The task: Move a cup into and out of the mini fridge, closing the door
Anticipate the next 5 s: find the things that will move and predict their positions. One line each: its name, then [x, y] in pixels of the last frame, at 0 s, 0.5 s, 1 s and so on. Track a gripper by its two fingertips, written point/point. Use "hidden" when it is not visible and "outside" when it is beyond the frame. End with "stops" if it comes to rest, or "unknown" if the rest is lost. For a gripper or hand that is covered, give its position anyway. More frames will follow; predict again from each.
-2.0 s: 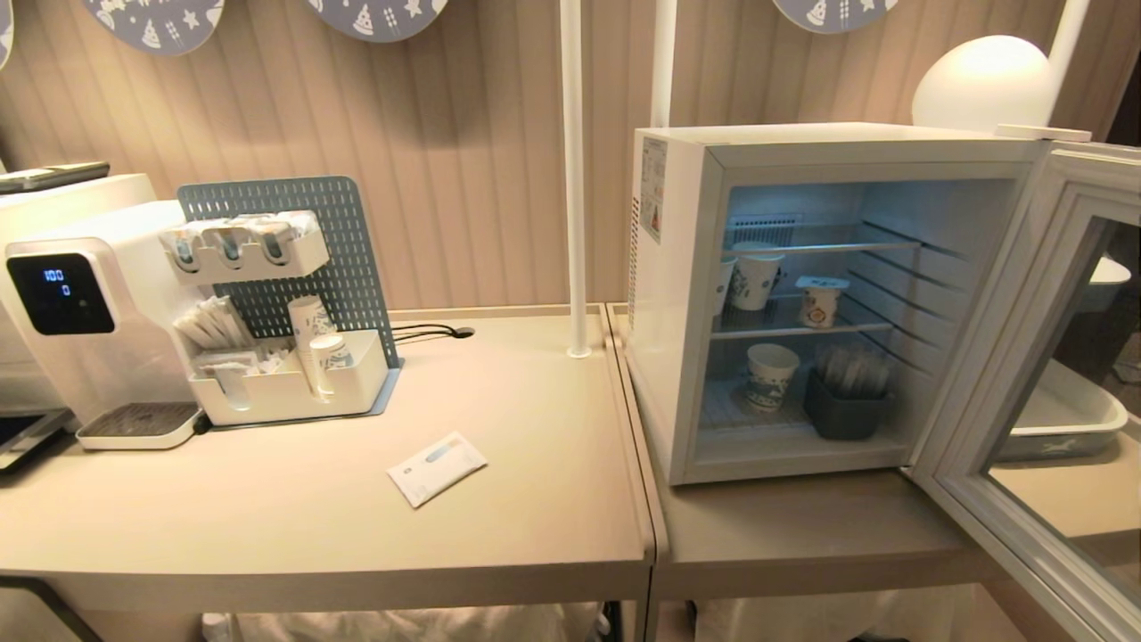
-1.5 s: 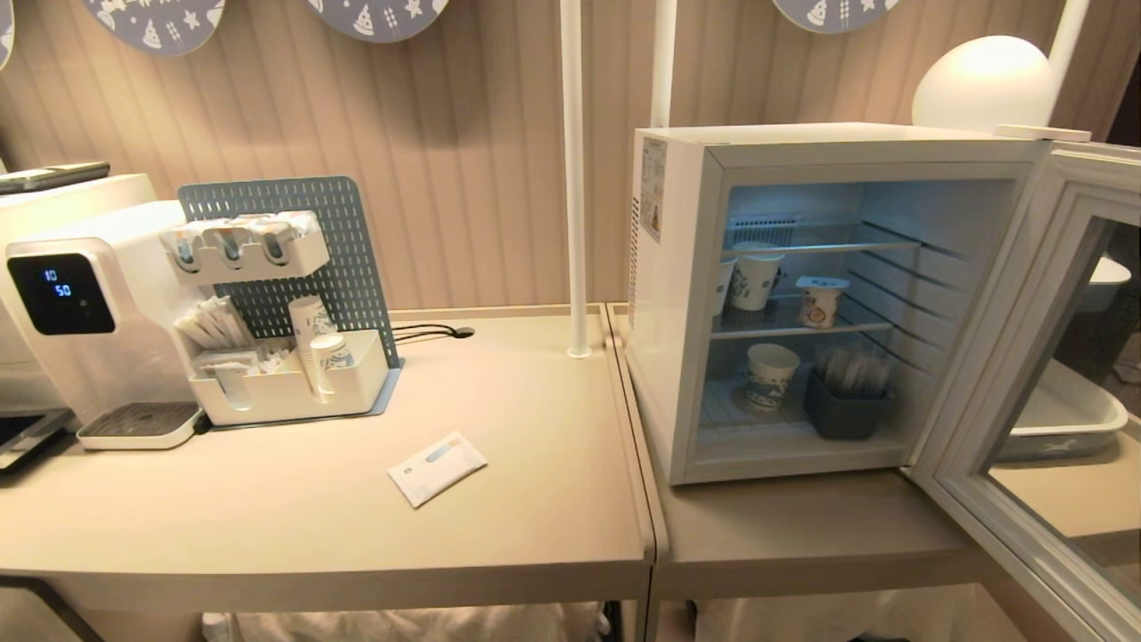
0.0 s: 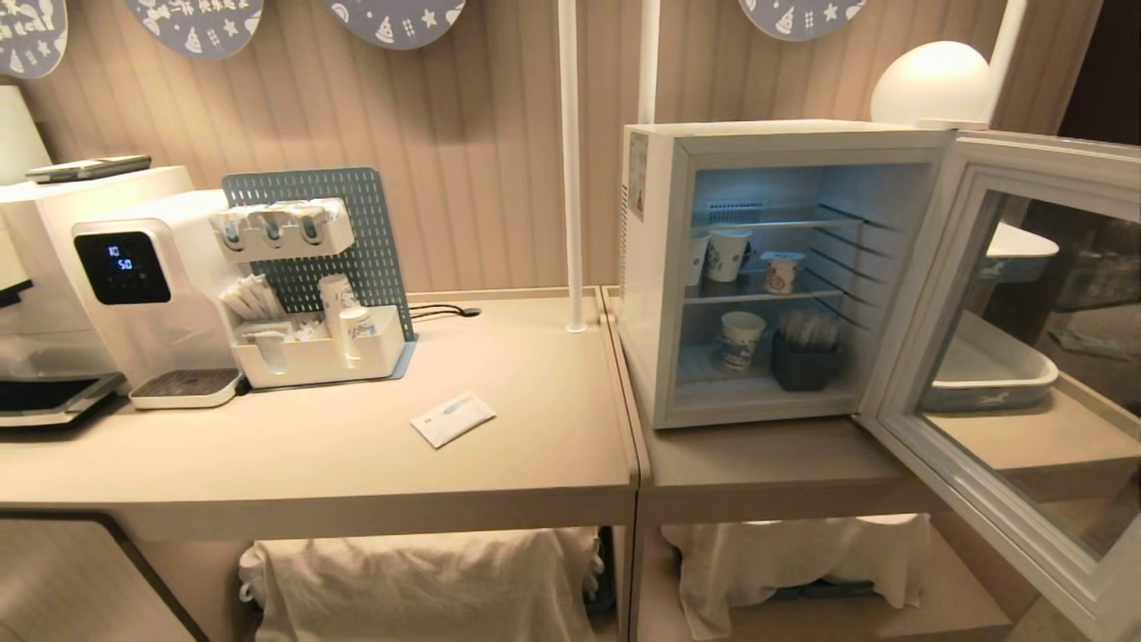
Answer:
mini fridge glass door: [1023, 371] [1017, 366] [994, 363] [957, 362] [908, 366] [880, 368] [860, 369] [852, 369] [800, 370] [706, 356] [616, 323]
white mini fridge: [770, 273] [762, 268] [727, 268] [675, 268] [615, 268] [590, 268] [579, 268] stops
robot's right gripper: outside outside outside outside outside outside [1124, 415]/[1127, 416] [940, 369]/[940, 370] [843, 380]/[843, 382] [703, 289]/[704, 291] [620, 262]/[622, 262]

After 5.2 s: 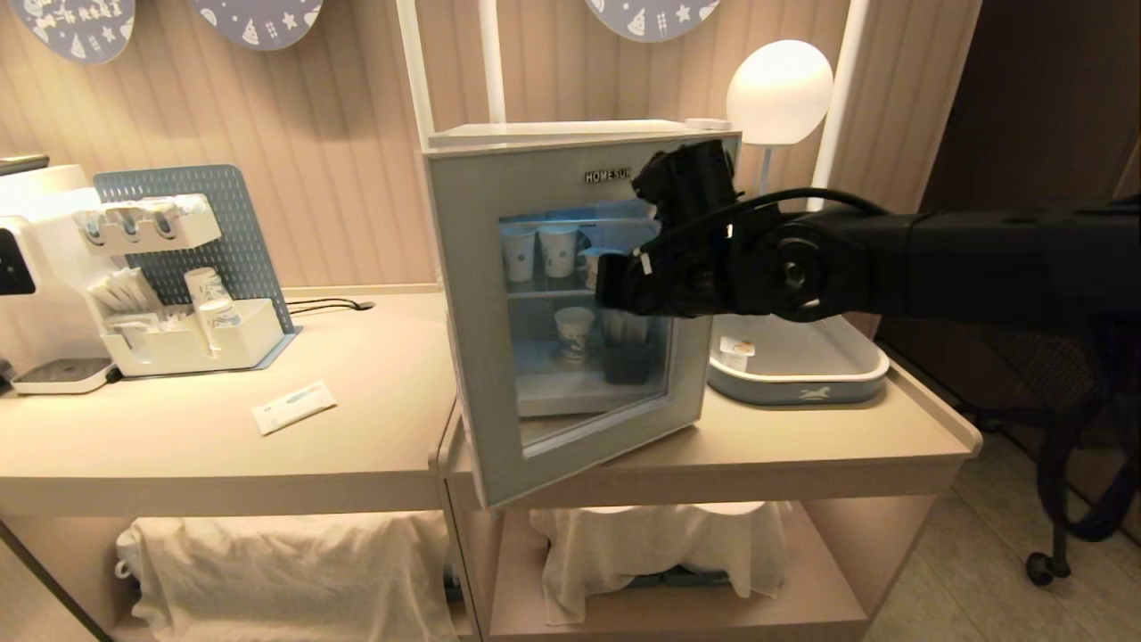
mini fridge glass door: [579, 310] [578, 290] [579, 285] [579, 284] [579, 284] [579, 284] [579, 284] [579, 284] [579, 284] [581, 296] [583, 313]
white mini fridge: [574, 268] [576, 273] [578, 276] [578, 276] [578, 276] [578, 276] [578, 276] [578, 276] [578, 276] [579, 286] [581, 300]
robot's right gripper: [617, 293]/[619, 293] [602, 275]/[604, 274] [618, 300]/[620, 300] [730, 193]/[733, 193] outside stops

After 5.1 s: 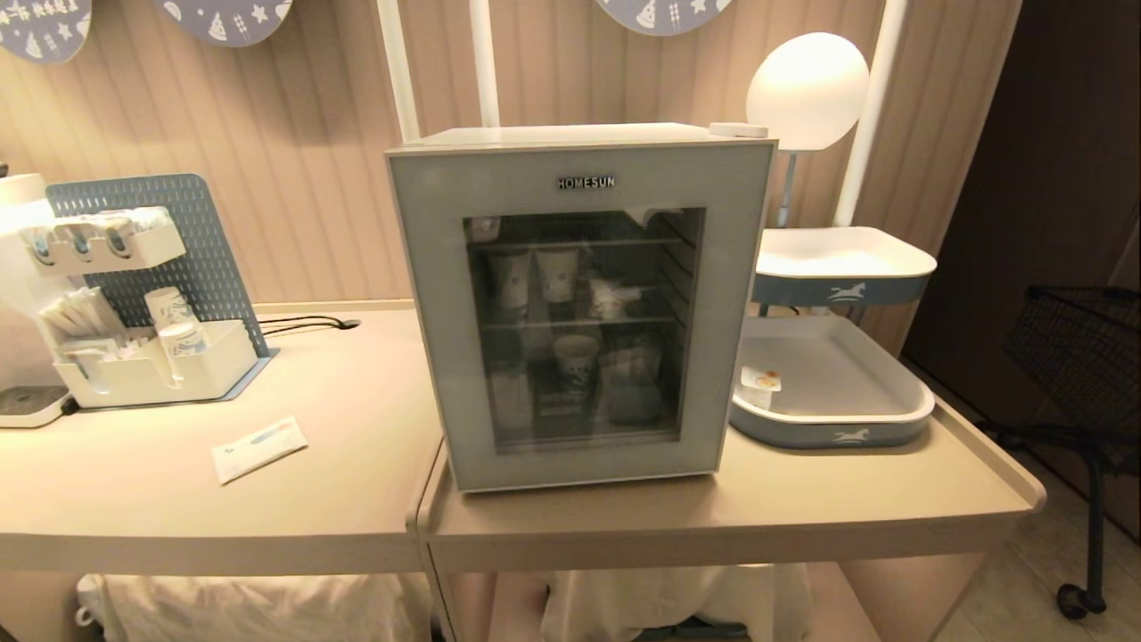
robot's left gripper: outside outside outside outside [276, 267]/[278, 265] [343, 340]/[360, 340] [405, 318]/[422, 322] [428, 325]/[446, 330] [427, 335]/[438, 336] [409, 331]/[404, 342] [388, 317]/[400, 315]

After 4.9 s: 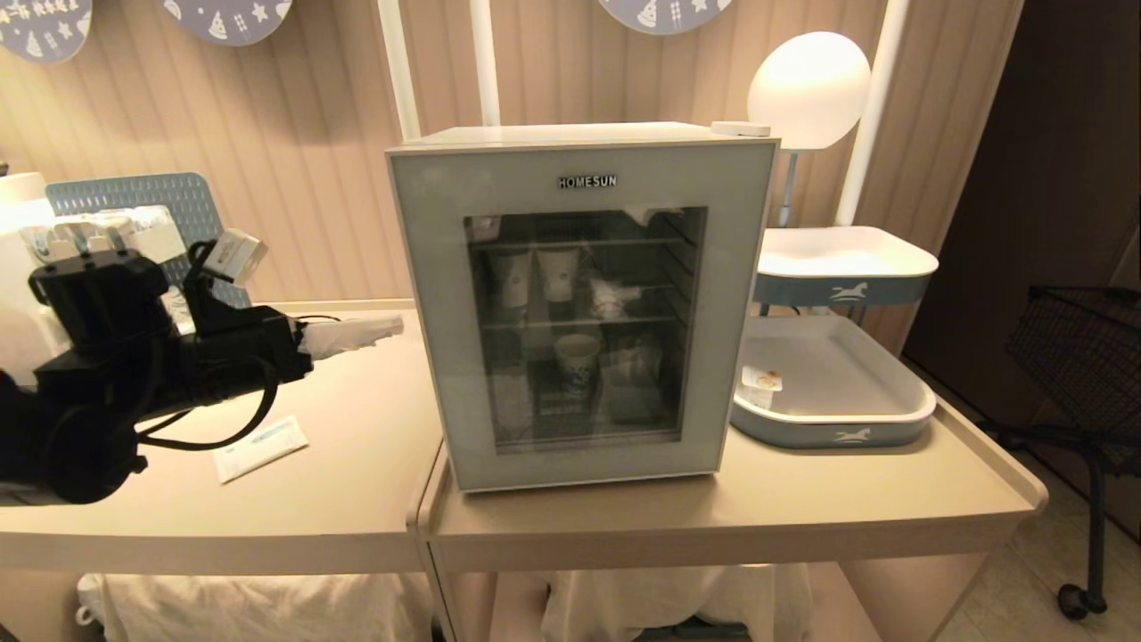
mini fridge glass door: [583, 316] [583, 316] [583, 316] [583, 316] [584, 316] [591, 317] [611, 324] [626, 329] stops
white mini fridge: [581, 301] [581, 301] [581, 301] [581, 301] [582, 301] [587, 301] [600, 300] stops
robot's left gripper: [385, 318]/[396, 316] [424, 328]/[437, 326] [422, 343]/[439, 342] [396, 343]/[414, 345] [435, 347]/[453, 350] [461, 350]/[477, 354] [471, 363]/[479, 380] [464, 369]/[470, 391] [451, 386]/[450, 415] [437, 362]/[452, 364] [477, 379]/[478, 380]

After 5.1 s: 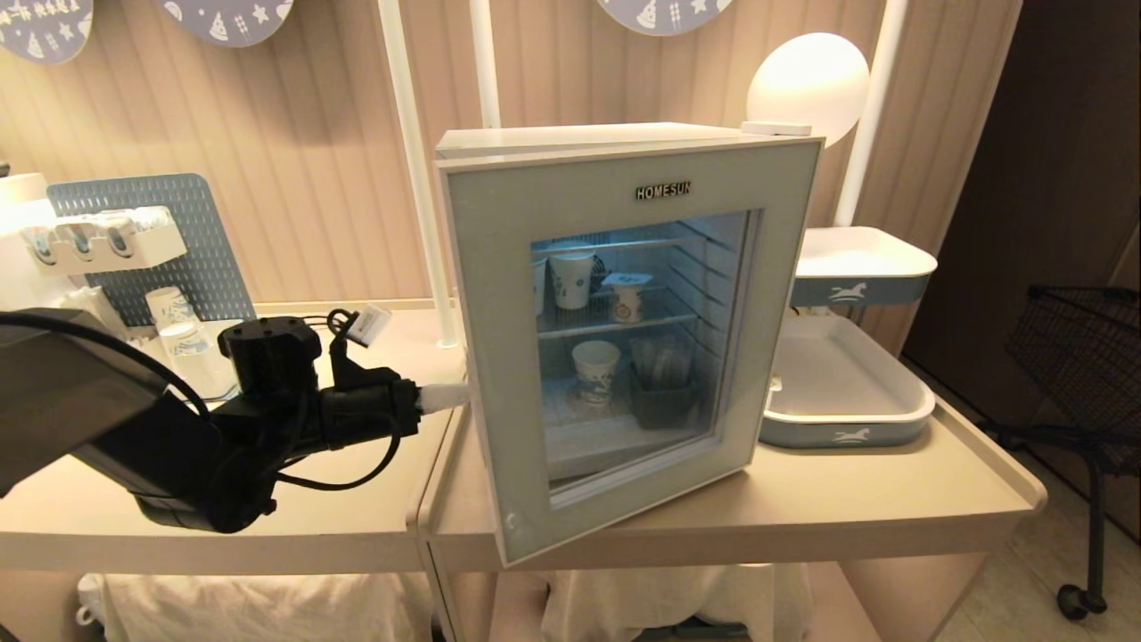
mini fridge glass door: [629, 335] [646, 360] [811, 407] [963, 385] [963, 382] [963, 382] [963, 382] [963, 382] [932, 359] [944, 352] [975, 345]
white mini fridge: [608, 300] [608, 300] [608, 300] [608, 300] [608, 300] [608, 300] [608, 300] [608, 300] [602, 281] [624, 275] [672, 275]
robot's left gripper: [483, 383]/[484, 383] [538, 406]/[539, 407] [749, 462]/[751, 464] [810, 547]/[814, 550] [409, 251]/[412, 250] outside outside outside stops

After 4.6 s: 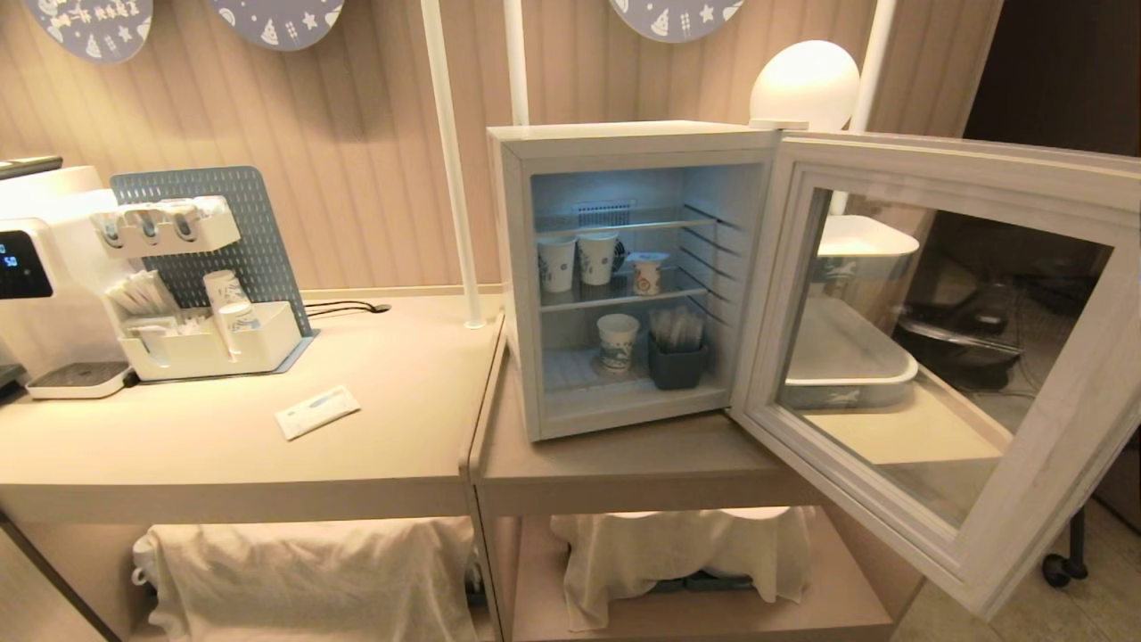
mini fridge glass door: [949, 351] [982, 343] [1000, 349] [1017, 365] [1030, 378] stops
white mini fridge: [629, 275] [683, 275] [713, 281] [740, 297] [759, 310] stops
robot's right gripper: outside outside outside outside outside [1099, 337]/[1103, 336] [832, 362]/[874, 358] [774, 329]/[838, 329] [757, 328]/[829, 331] [742, 316]/[815, 319] [742, 318]/[796, 320]

